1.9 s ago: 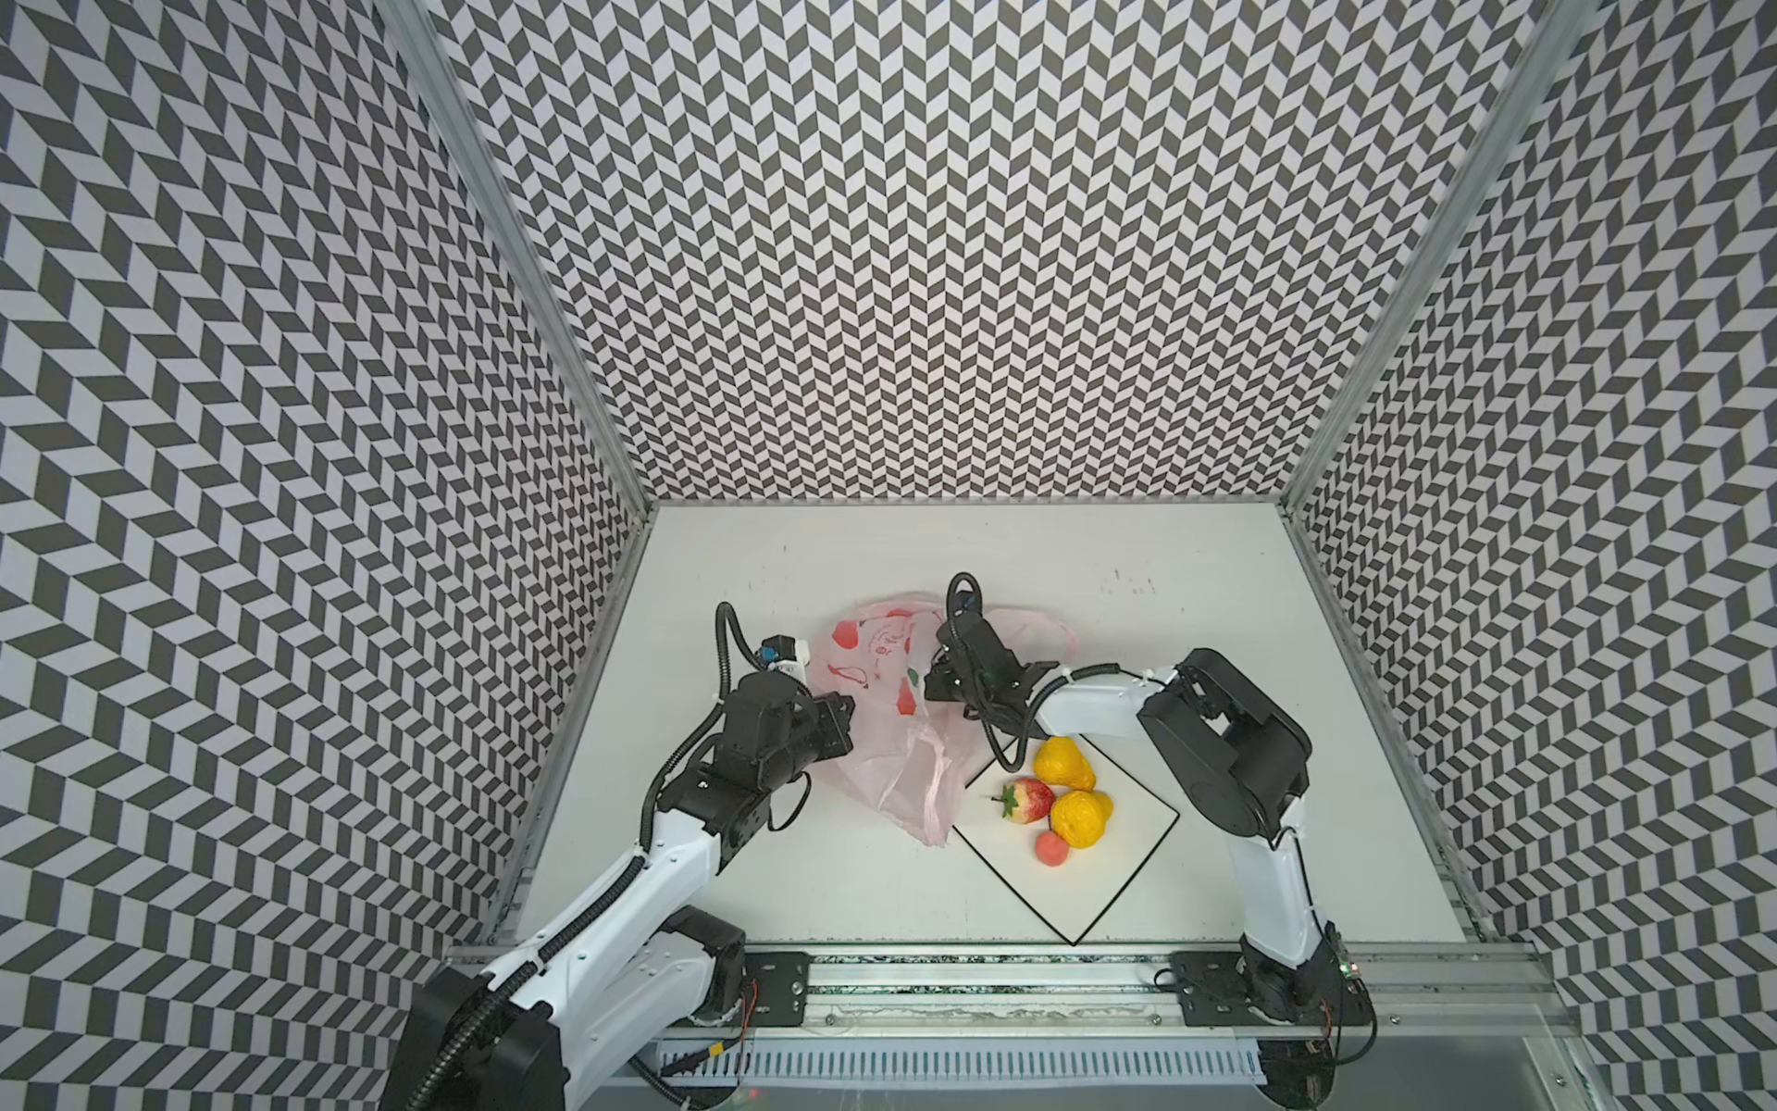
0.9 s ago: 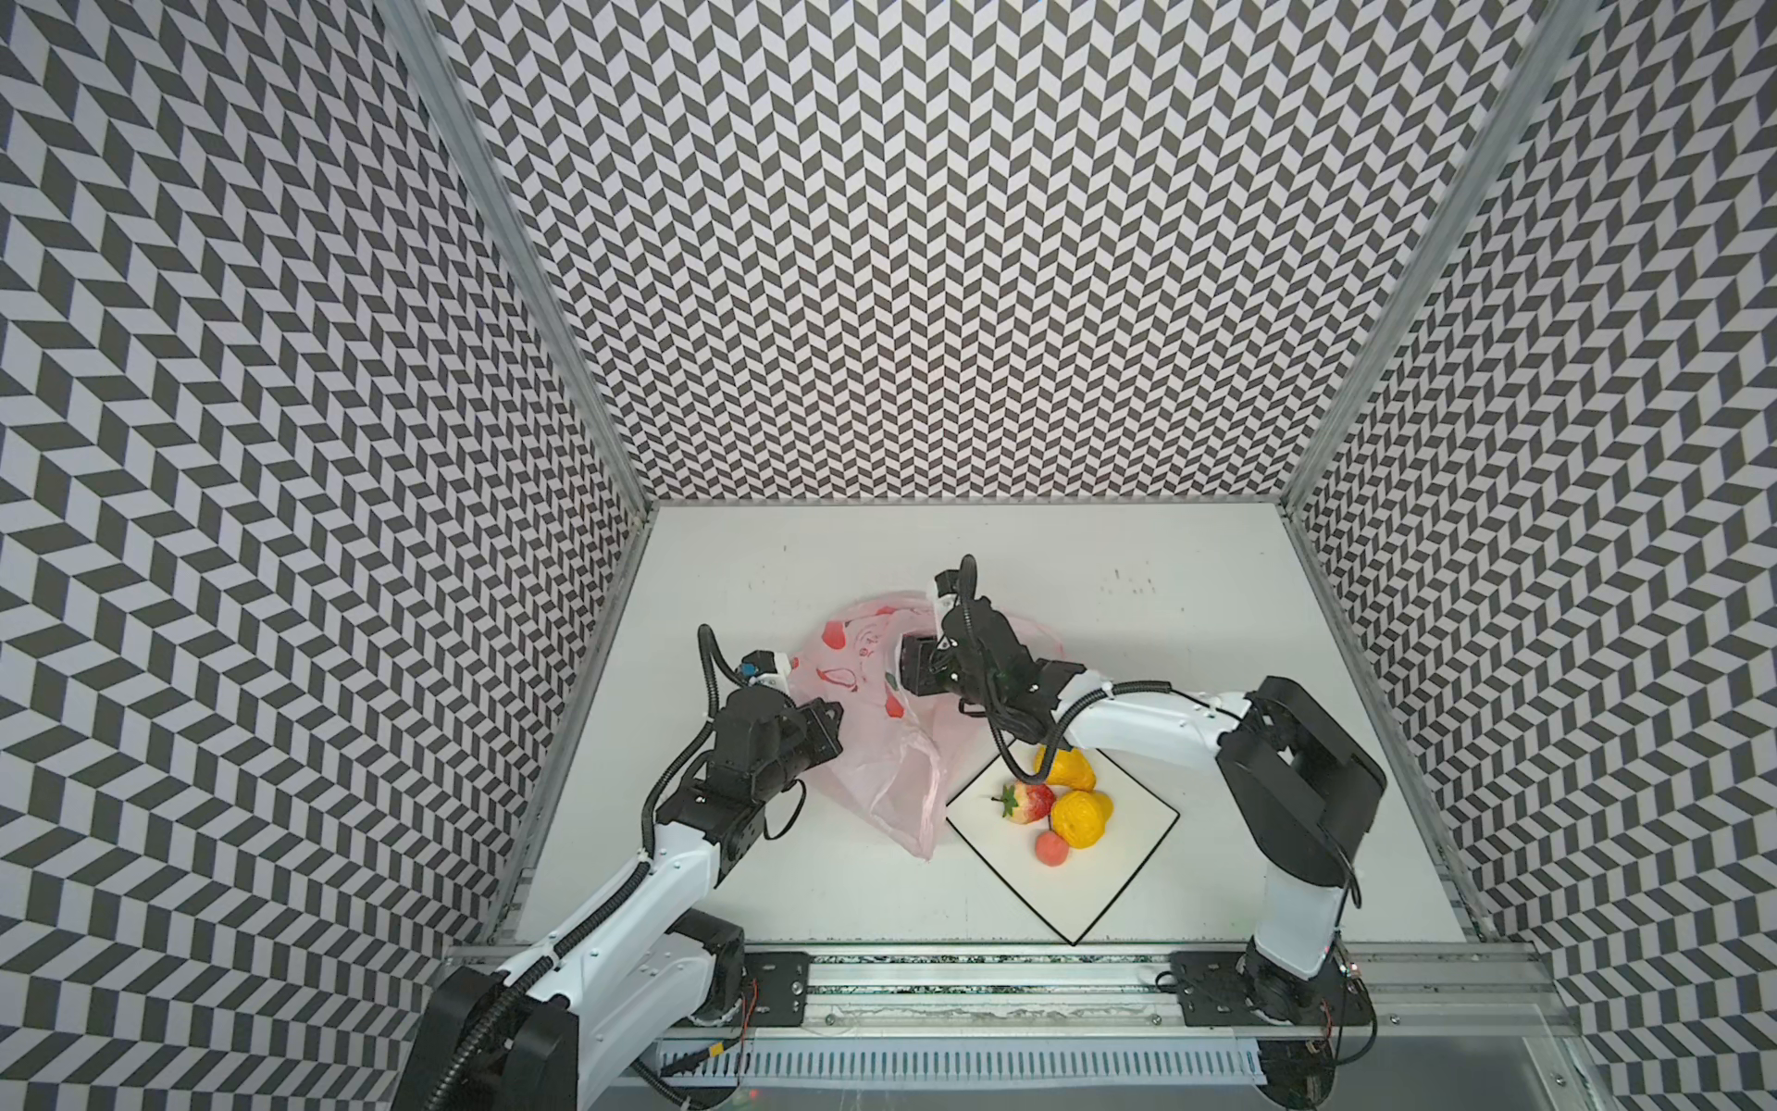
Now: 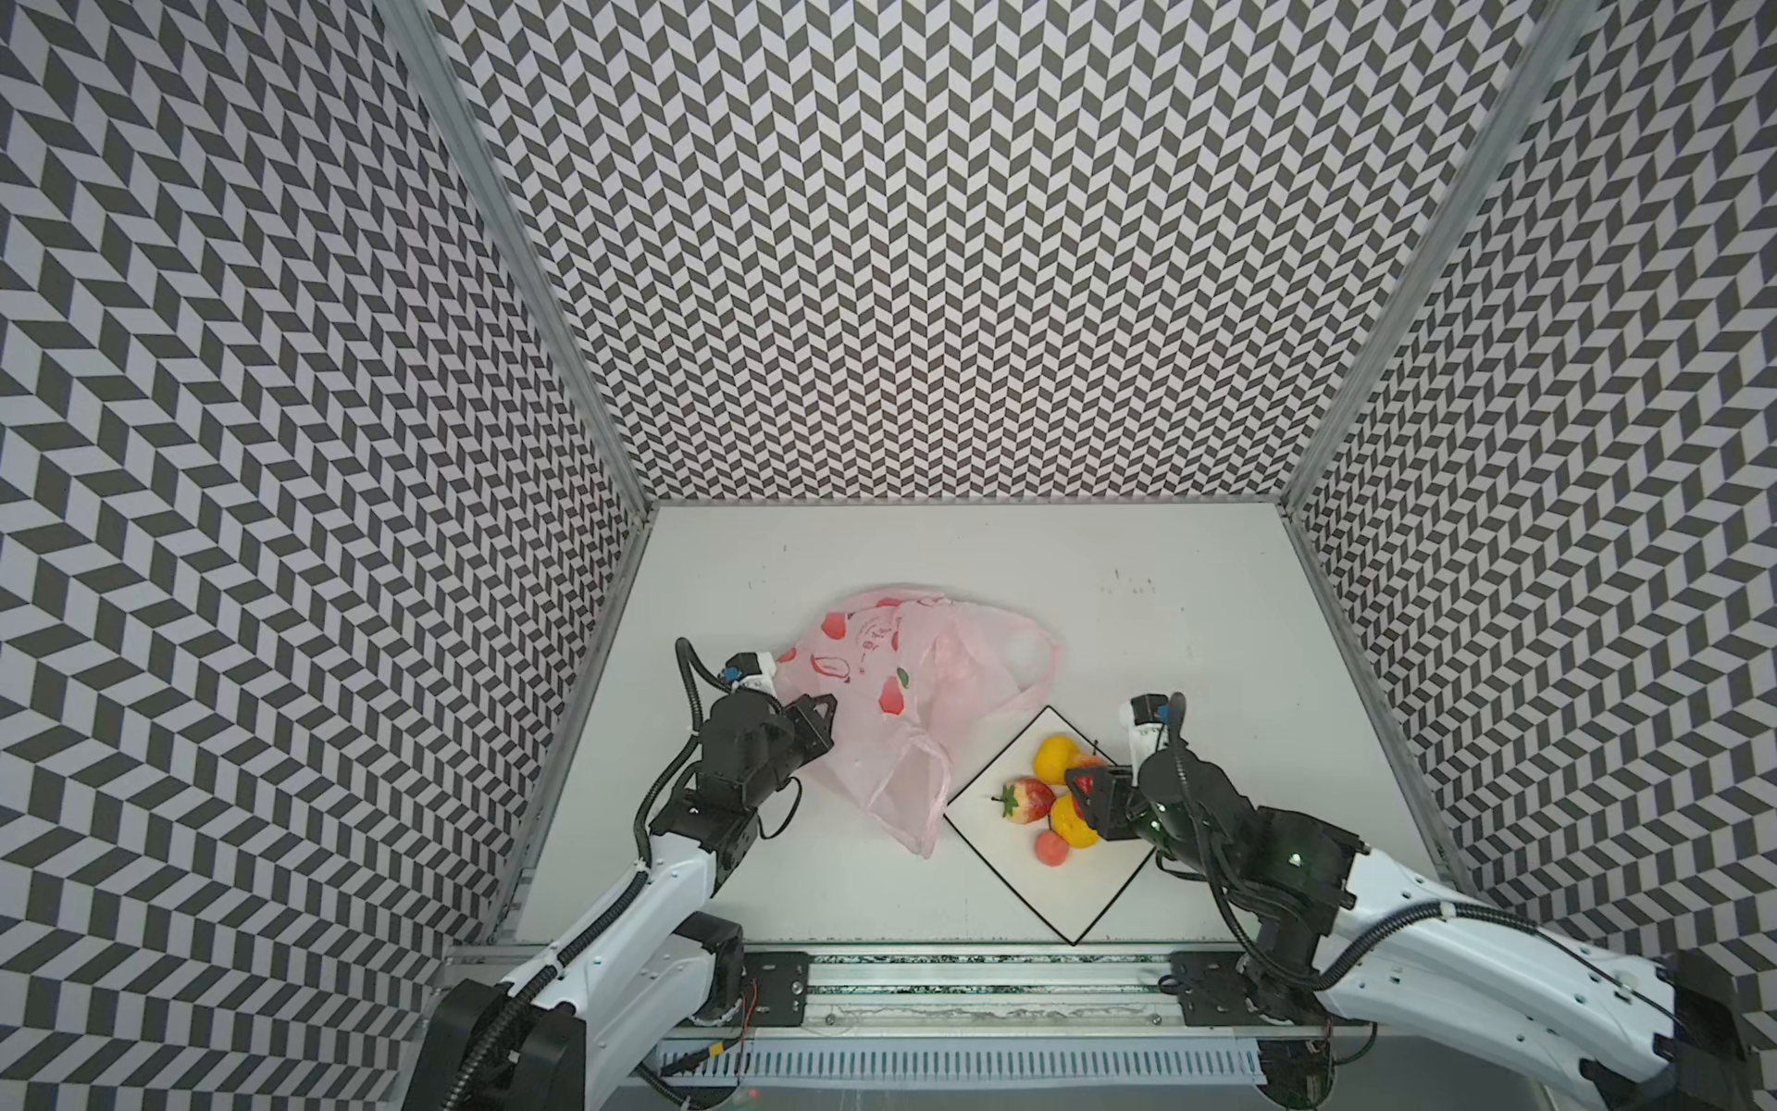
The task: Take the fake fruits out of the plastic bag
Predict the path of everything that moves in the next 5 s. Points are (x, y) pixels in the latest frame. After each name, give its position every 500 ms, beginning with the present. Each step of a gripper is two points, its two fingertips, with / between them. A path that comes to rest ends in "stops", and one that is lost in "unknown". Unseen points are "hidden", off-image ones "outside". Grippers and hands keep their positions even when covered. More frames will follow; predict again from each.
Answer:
pink plastic bag: (908, 697) (908, 697) (908, 697) (908, 697) (906, 694) (908, 685) (922, 680) (935, 682) (918, 687) (940, 675) (952, 673)
red apple: (1091, 786) (1117, 821) (1118, 841) stops
left gripper: (833, 700)/(836, 711) (833, 700)/(836, 711) (833, 700)/(836, 711) (835, 702)/(838, 711) (838, 688)/(840, 697) (853, 666)/(855, 675) (883, 652)/(885, 660) (906, 651)/(906, 660) (866, 672)/(868, 680) (912, 635)/(913, 643) (925, 623)/(925, 632)
right gripper: (1072, 775)/(1083, 811) (1105, 806)/(1111, 844) (1109, 808)/(1119, 853) (1055, 751)/(1072, 802) (969, 691)/(976, 731) (933, 657)/(931, 690) (944, 648)/(942, 680) (957, 648)/(956, 678) (938, 639)/(933, 667) (941, 626)/(944, 656) (948, 630)/(950, 659)

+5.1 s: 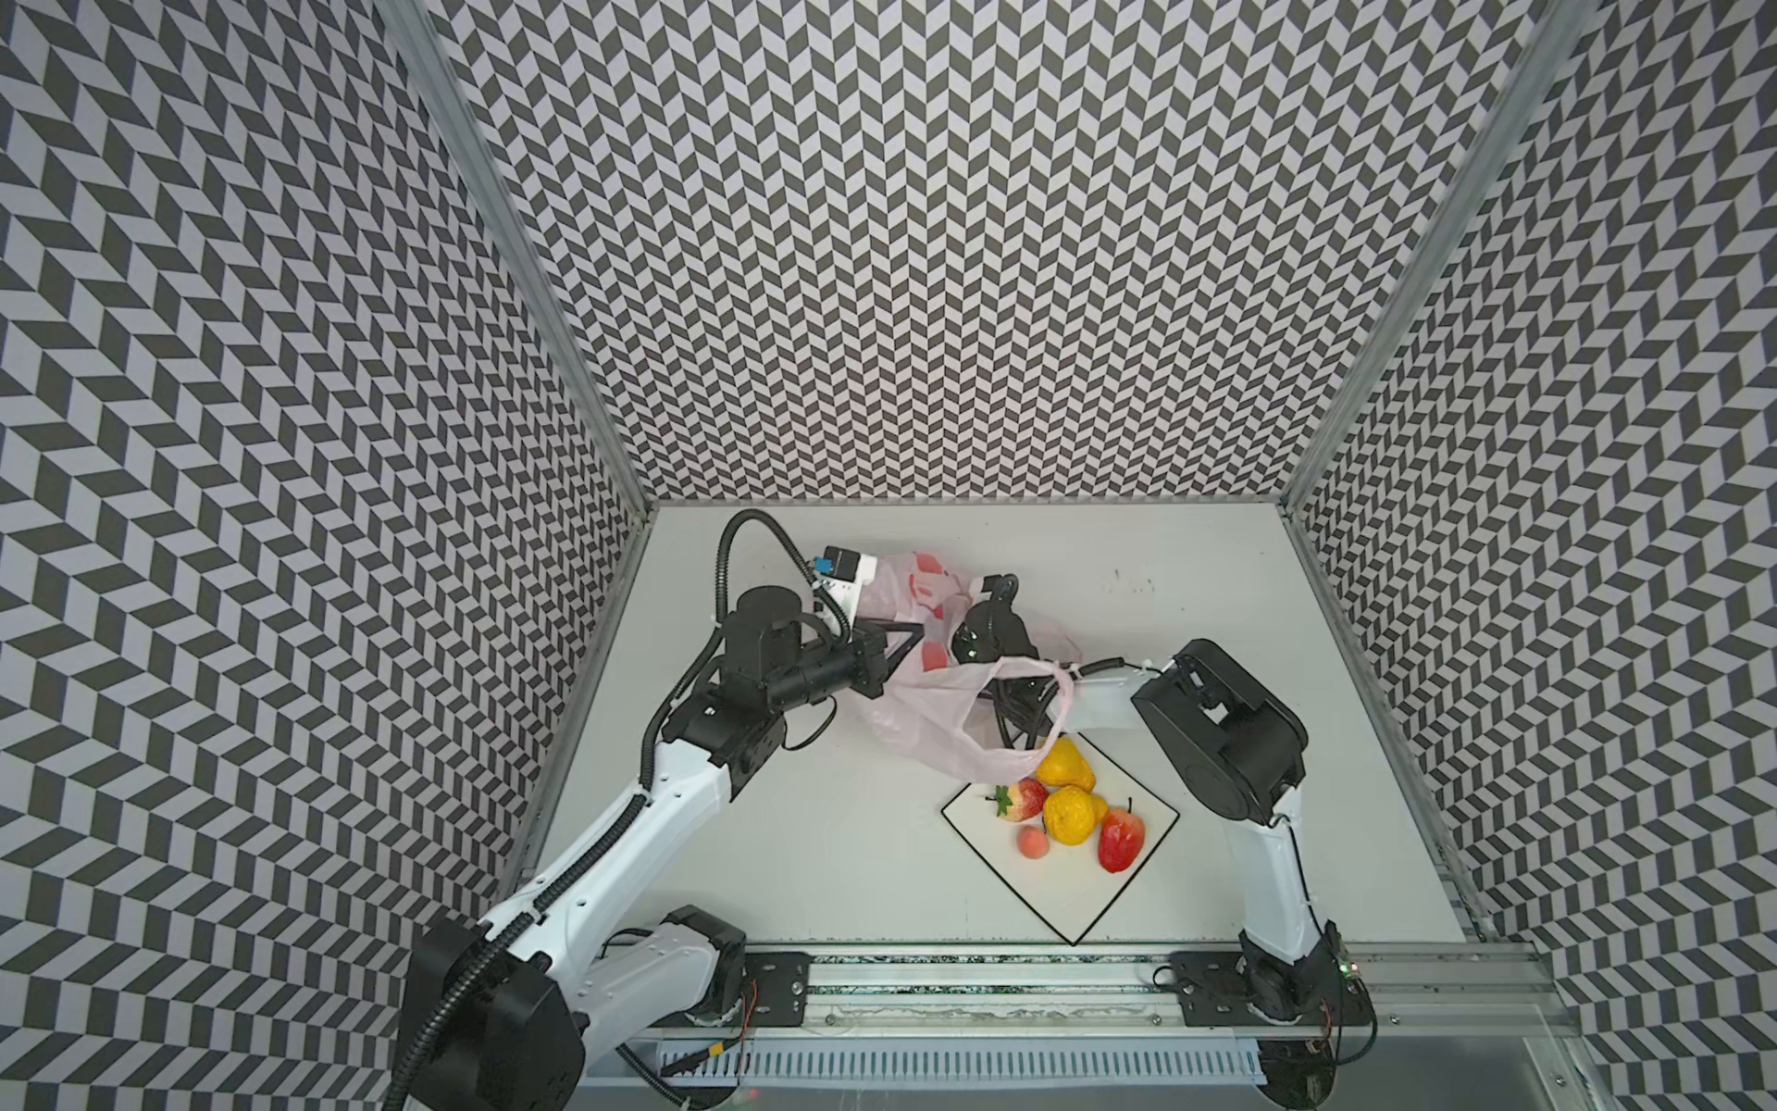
pink plastic bag: (952, 675) (918, 690) (943, 685) (950, 688) (936, 694) stops
left gripper: (922, 625)/(922, 633) (873, 662)/(875, 670) (909, 673)/(912, 682) (941, 682)/(942, 692) (870, 610)/(865, 643) (886, 598)/(883, 620) (902, 586)/(902, 596) (914, 569)/(914, 578) (914, 588)/(914, 596) stops

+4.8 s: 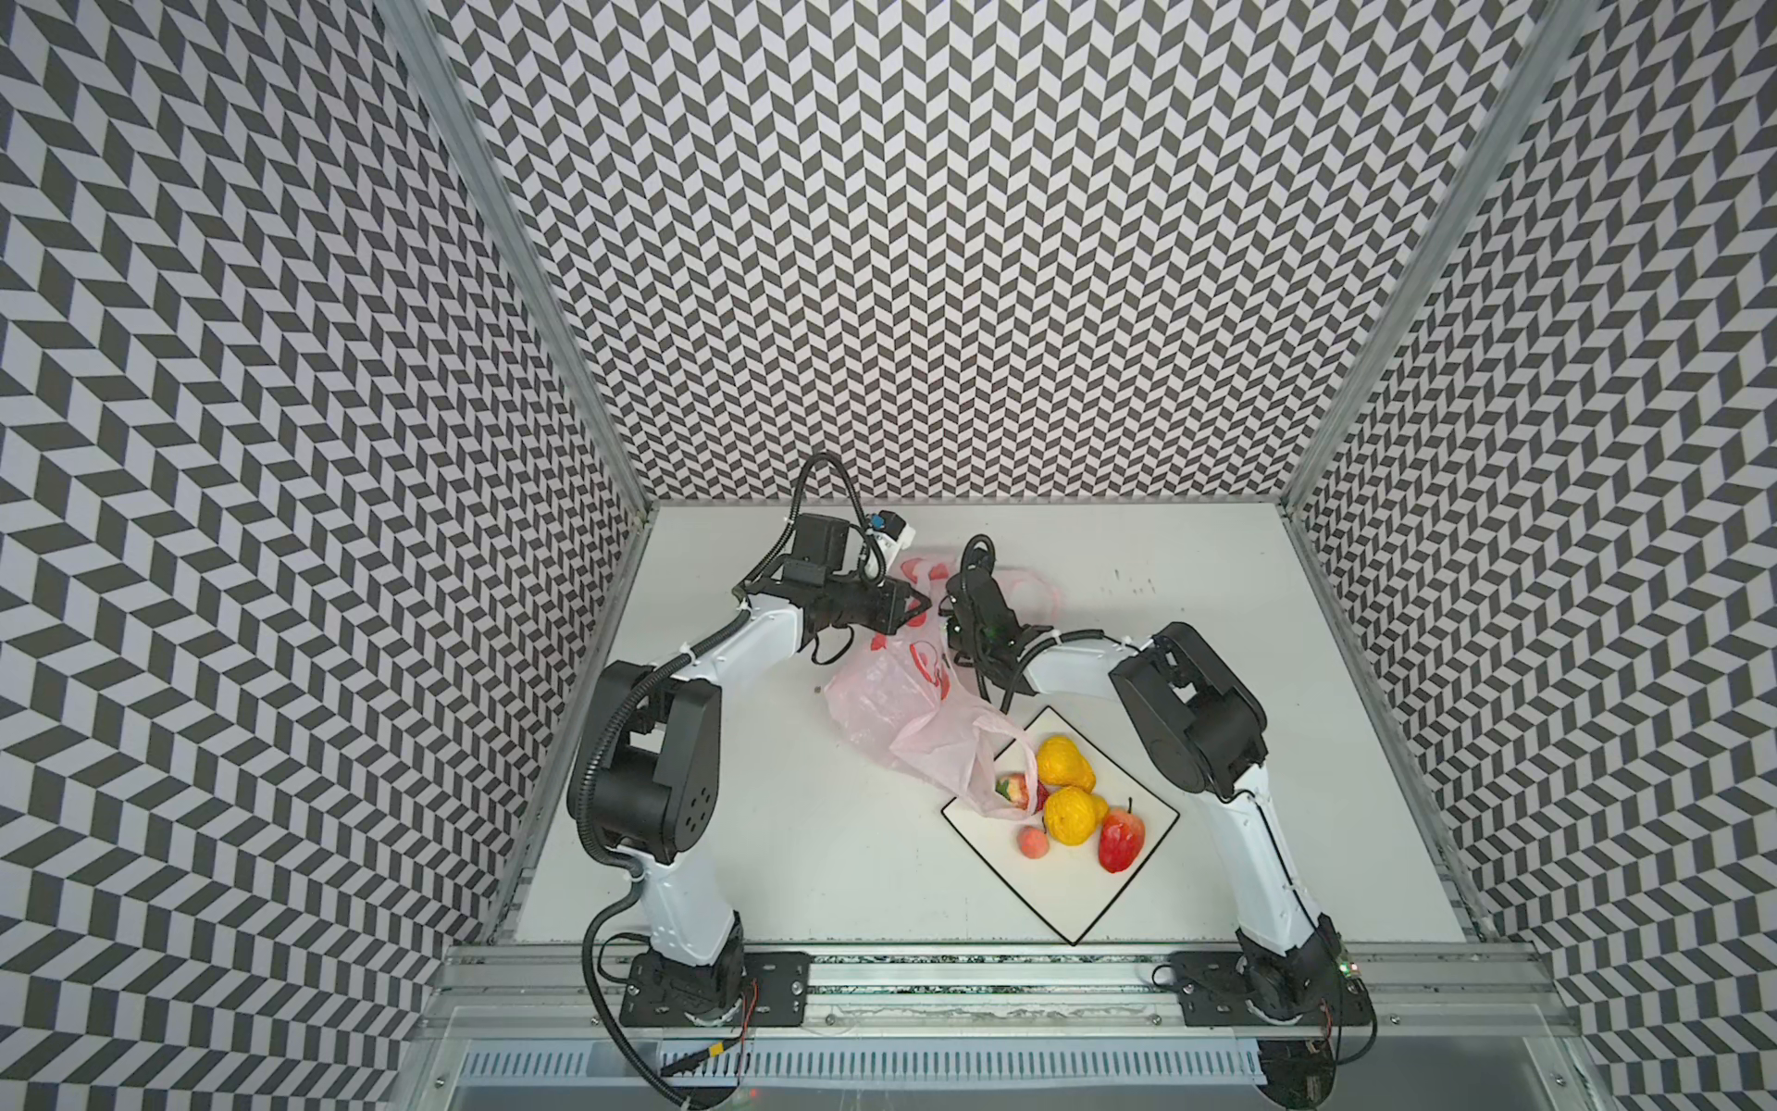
pink plastic bag: (933, 686) (933, 683) (905, 686) (868, 670) (841, 667) (846, 667) (863, 667) (869, 663) (866, 663) (852, 657) (848, 640)
large strawberry: hidden hidden (930, 639) (930, 634) (903, 642) hidden hidden hidden hidden (894, 600) (982, 714)
left gripper: (930, 597)/(930, 605) (914, 592)/(914, 600) (869, 586)/(869, 594) (827, 572)/(825, 585) (826, 569)/(823, 583) (821, 532)/(817, 558) (845, 611)/(841, 634) (852, 668)/(850, 687) (844, 673)/(845, 693) (830, 679)/(837, 699) (823, 655)/(832, 676)
right gripper: (941, 603)/(944, 636) (938, 603)/(938, 636) (922, 605)/(930, 642) (917, 610)/(932, 651) (890, 622)/(906, 662) (881, 627)/(892, 664) (880, 631)/(888, 668) (876, 639)/(885, 673) (875, 636)/(885, 672) (877, 606)/(897, 644) (964, 718)/(990, 757)

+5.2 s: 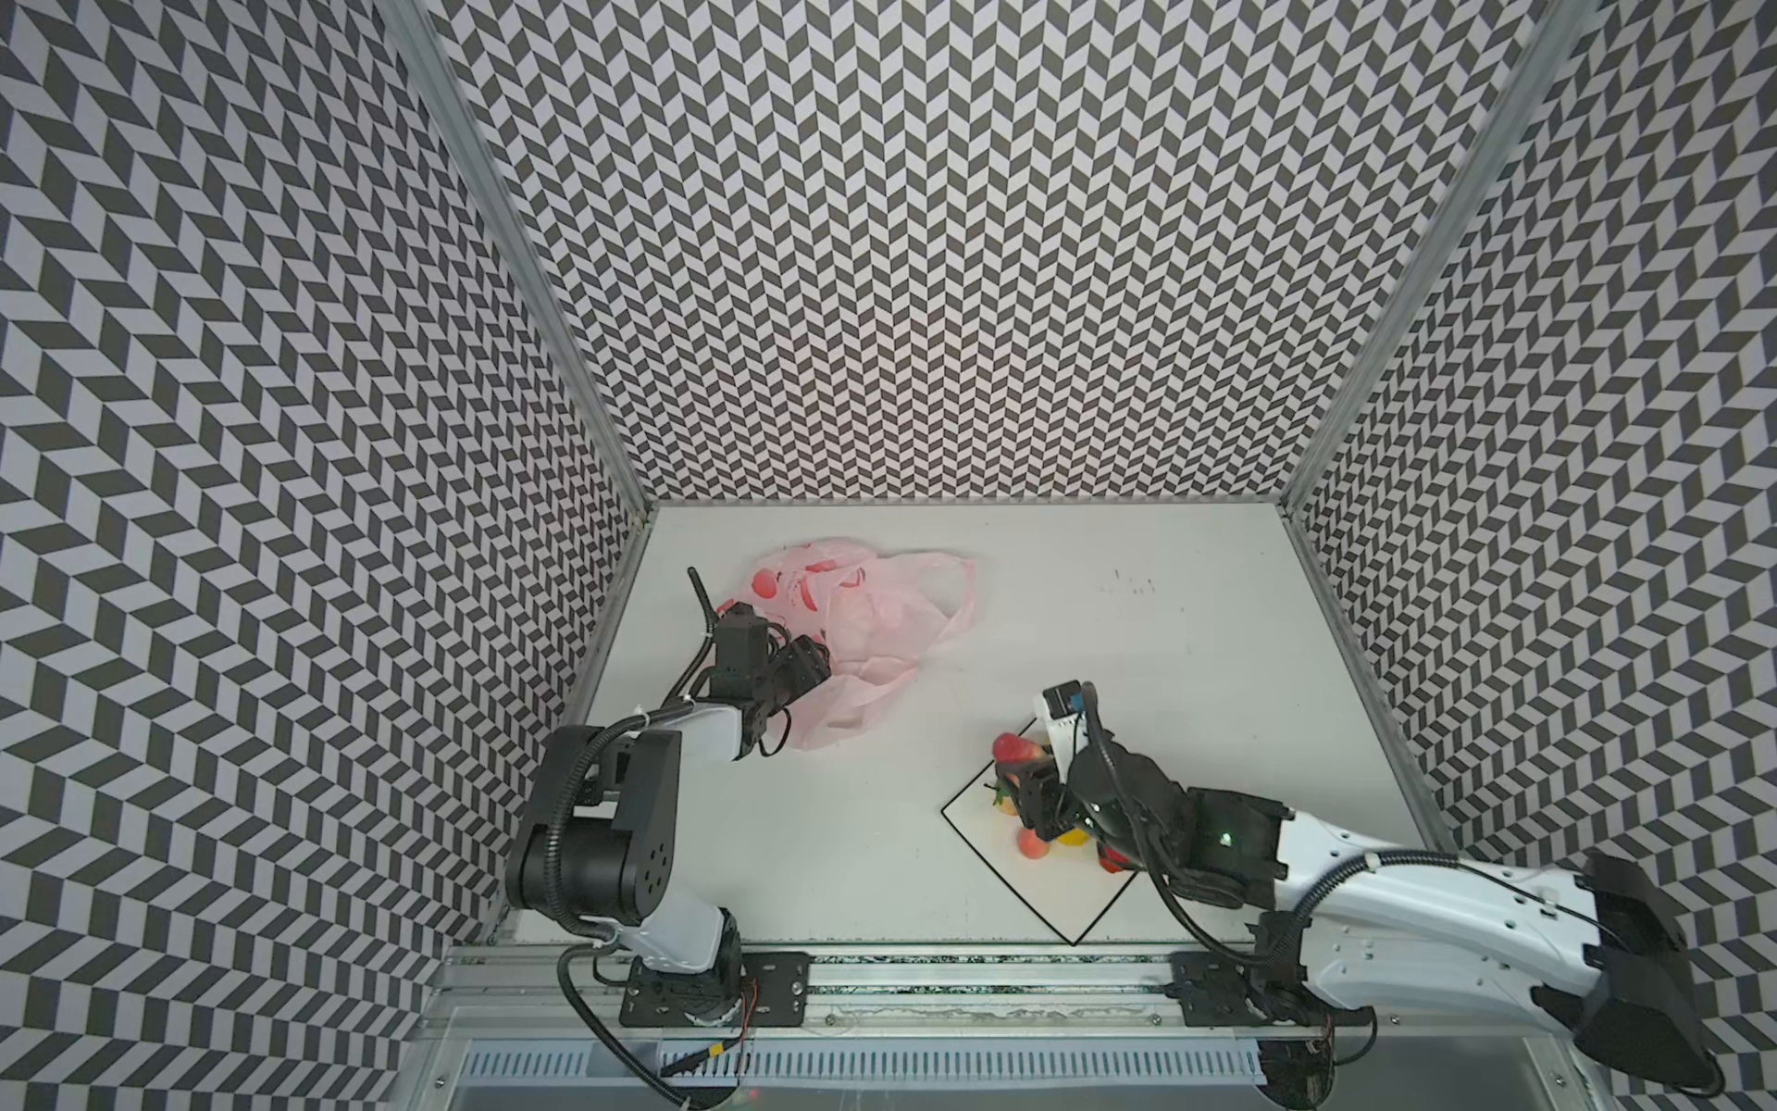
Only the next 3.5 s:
large strawberry: (1019, 761) (1063, 840) (1078, 877) stops
left gripper: (822, 644)/(830, 667) (814, 609)/(818, 645) (808, 602)/(811, 644) (785, 598)/(798, 642) (726, 602)/(753, 647) (707, 627)/(749, 617) (716, 635)/(770, 635) (725, 628)/(780, 628)
right gripper: (1000, 767)/(1027, 805) (1047, 840)/(1073, 865) (1051, 872)/(1089, 894) (1049, 805)/(1070, 858) (1163, 629)/(1147, 674) (1183, 621)/(1166, 667) stops

